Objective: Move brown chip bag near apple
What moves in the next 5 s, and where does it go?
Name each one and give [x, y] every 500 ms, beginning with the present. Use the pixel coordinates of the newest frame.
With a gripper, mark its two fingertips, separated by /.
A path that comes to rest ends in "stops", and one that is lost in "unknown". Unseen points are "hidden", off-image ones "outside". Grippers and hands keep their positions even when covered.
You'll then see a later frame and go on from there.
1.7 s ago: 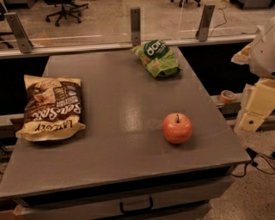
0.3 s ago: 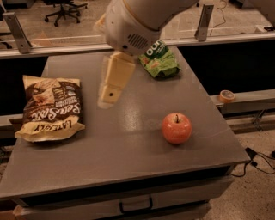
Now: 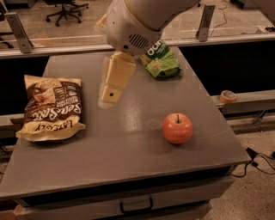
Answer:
brown chip bag: [52, 109] [52, 109] [52, 109] [52, 109] [52, 109] [52, 109] [52, 109] [52, 109] [52, 108] [51, 108] [53, 102]
robot gripper: [105, 107]/[101, 102] [83, 103]/[80, 98] [57, 102]/[55, 98] [29, 104]/[27, 99] [0, 105]/[0, 100] [12, 111]/[15, 105] [16, 114]/[21, 106] [19, 113]/[25, 106] [28, 111]/[33, 104] [37, 109]/[40, 103] [42, 103]/[46, 98]

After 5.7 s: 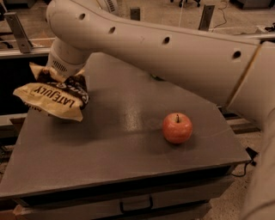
brown chip bag: [57, 92] [71, 89] [85, 85] [100, 83] [118, 85] [130, 86] [136, 86] [140, 85] [142, 86] [142, 89] [141, 90]
robot gripper: [48, 92]/[51, 89] [62, 88]/[65, 84] [76, 84]/[79, 80] [92, 82]/[94, 78] [112, 83]/[113, 79] [123, 84]/[125, 80] [130, 83]/[131, 79] [134, 82]/[135, 78] [133, 82]/[135, 77] [130, 82]/[132, 76] [114, 82]/[121, 73]

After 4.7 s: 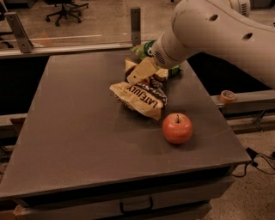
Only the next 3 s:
robot gripper: [129, 82]/[131, 76] [113, 80]/[120, 72] [110, 75]/[117, 69] [145, 42]/[149, 37] [168, 26]/[169, 21] [185, 19]/[185, 13] [201, 11]/[201, 5]

